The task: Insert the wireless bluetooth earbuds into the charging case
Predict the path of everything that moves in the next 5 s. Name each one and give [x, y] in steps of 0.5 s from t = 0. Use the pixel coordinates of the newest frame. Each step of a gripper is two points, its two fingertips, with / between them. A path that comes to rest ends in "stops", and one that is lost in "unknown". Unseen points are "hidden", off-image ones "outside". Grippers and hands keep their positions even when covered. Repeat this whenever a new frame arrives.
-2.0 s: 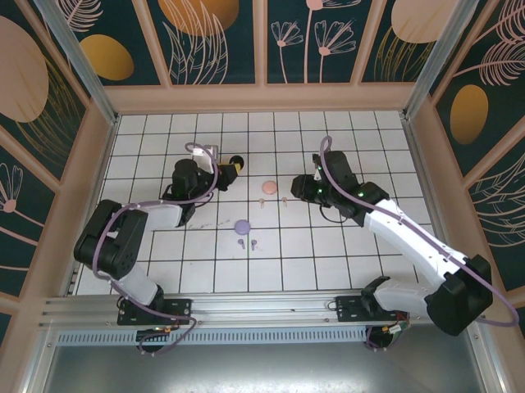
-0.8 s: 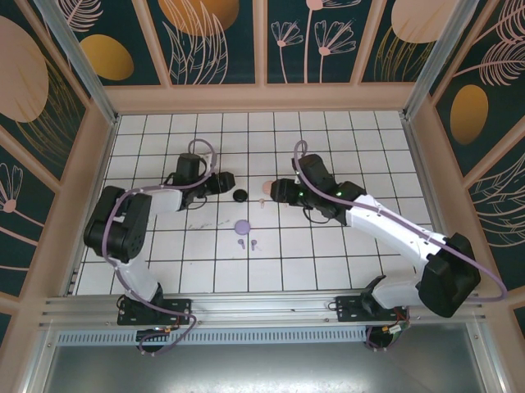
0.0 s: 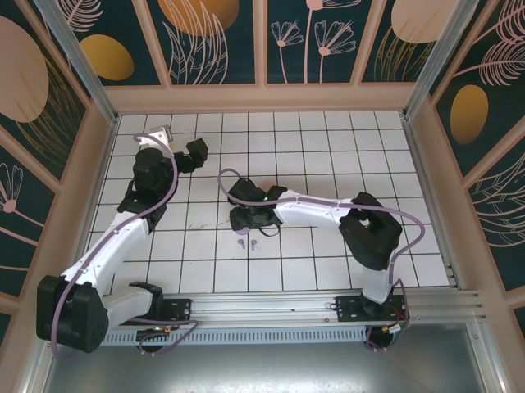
purple charging case: [242, 227] [242, 227] [242, 227] hidden hidden hidden hidden [269, 163] stops
robot's left gripper: [172, 145]/[199, 139] [157, 149]/[185, 141] [157, 150]/[184, 141] [155, 156]/[181, 144] [183, 167]/[203, 161] [231, 170]/[244, 173] [249, 172]/[255, 175] [260, 170]/[264, 172] [265, 167]/[268, 169] [267, 166]/[270, 167] [268, 164]/[271, 165]
robot's right gripper: [238, 222]/[257, 218] [234, 227]/[252, 222] [237, 227]/[252, 223] [238, 225]/[250, 222] [252, 193]/[265, 192] [274, 162]/[286, 167] [267, 155]/[277, 162] stops

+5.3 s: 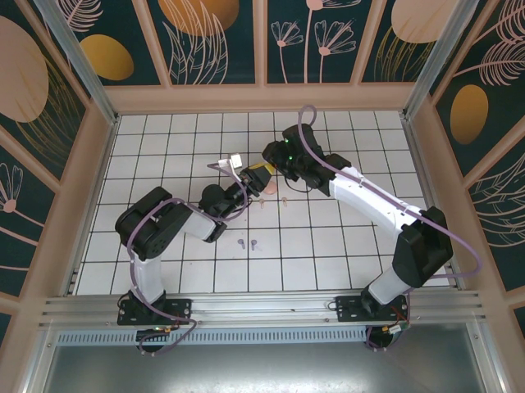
purple charging case: [271, 162] [272, 163] [272, 165] [273, 170] [274, 176] [274, 179] [274, 178] [274, 178] [274, 178] [274, 177] [276, 173]
robot's left gripper: [270, 163]/[273, 164] [272, 164]/[273, 164] [270, 168]/[271, 168] [263, 173]/[264, 174] [271, 181]/[271, 182] [271, 182]/[271, 183] [270, 180]/[271, 181] [271, 180]/[271, 182] [271, 180]/[271, 182] [271, 179]/[271, 181] [269, 176]/[271, 180]
robot's right gripper: [267, 154]/[277, 161] [269, 153]/[279, 161] [278, 140]/[291, 154] [297, 170]/[312, 176] [278, 180]/[290, 178] [280, 179]/[291, 178] [289, 179]/[298, 179] [285, 178]/[291, 177] [280, 177]/[285, 176] [278, 176]/[280, 176] [281, 173]/[281, 173]

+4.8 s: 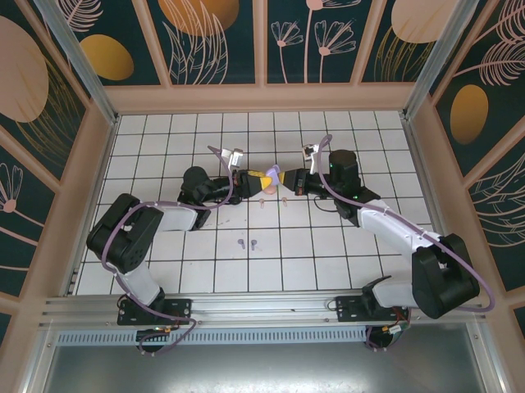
purple charging case: [273, 176] [281, 169] [279, 175] [276, 181] [272, 178] [271, 177] [270, 176] [269, 175] [245, 154] [211, 135] [187, 132]
robot's left gripper: [270, 178]/[271, 180] [262, 165]/[269, 173] [263, 166]/[269, 178] [263, 178]/[267, 187] [267, 178]/[270, 187] [268, 179]/[270, 187] [270, 180]/[271, 185] [270, 181]/[271, 183] [248, 158]/[250, 160] [209, 135]/[213, 137] [188, 136]/[192, 136]
robot's right gripper: [279, 176]/[280, 176] [289, 170]/[289, 170] [291, 175]/[292, 174] [285, 178]/[285, 178] [279, 176]/[279, 176] [278, 177]/[278, 177] [278, 176]/[279, 176] [277, 174]/[282, 171] [285, 175]/[298, 170] [251, 225]/[262, 221] [237, 237]/[248, 233]

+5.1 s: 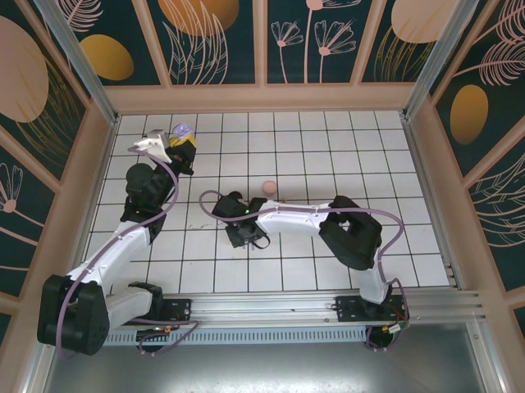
purple charging case: [182, 133] [180, 133] [180, 133] [181, 134] [181, 134] [182, 134] [188, 135] [194, 137] [226, 161] [240, 164] [241, 160]
robot's left gripper: [186, 135]/[190, 136] [184, 135]/[188, 135] [184, 136]/[188, 136] [184, 136]/[188, 136] [185, 137]/[189, 137] [186, 137]/[189, 137] [187, 137]/[191, 137] [198, 140]/[201, 141] [227, 163]/[230, 167] [242, 167]/[245, 171] [245, 160]/[248, 165]
robot's right gripper: [238, 238]/[249, 234] [236, 239]/[246, 235] [238, 239]/[247, 236] [236, 240]/[245, 237] [237, 241]/[245, 238] [238, 241]/[244, 239] [241, 240]/[245, 238] [250, 192]/[254, 192] [269, 151]/[273, 151] [259, 141]/[263, 140] [243, 155]/[247, 153]

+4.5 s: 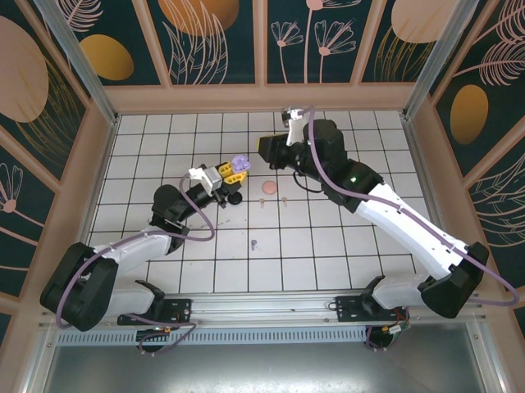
robot's right gripper: [259, 141]/[263, 140] [243, 155]/[247, 153] [241, 154]/[244, 152] [240, 155]/[243, 153] [241, 153]/[244, 151] [240, 151]/[243, 150] [241, 155]/[243, 153] [241, 157]/[244, 156] [241, 148]/[244, 147] stops

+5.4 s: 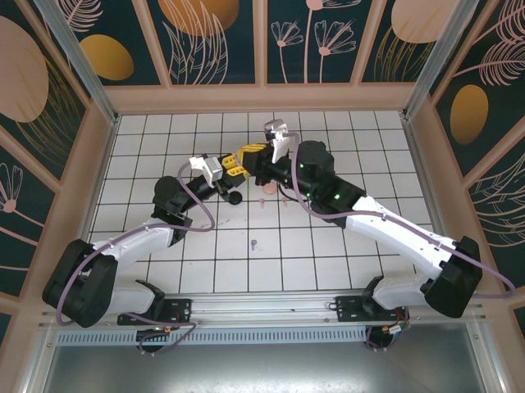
purple charging case: [243, 156] [245, 157] [245, 158] [245, 156] [245, 156] [245, 156] [245, 156] [245, 156] [243, 153] [236, 150] [220, 148]
purple earbud: hidden hidden hidden [243, 156] [242, 156] [242, 156] hidden hidden hidden [233, 152] [218, 150]
robot's left gripper: [247, 159]/[250, 164] [249, 161]/[251, 166] [249, 161]/[252, 166] [249, 160]/[251, 164] [249, 159]/[252, 164] [249, 160]/[252, 164] [249, 160]/[252, 164] [249, 159]/[252, 164] [249, 159]/[252, 163] [241, 152]/[244, 156] [224, 146]/[228, 149]
robot's right gripper: [241, 152]/[243, 150] [237, 158]/[239, 156] [245, 153]/[247, 152] [247, 152]/[249, 150] [245, 154]/[247, 152] [246, 151]/[248, 150] [243, 152]/[245, 150] [244, 154]/[246, 152] [236, 160]/[249, 151] [271, 150]/[288, 147] [263, 223]/[279, 225]

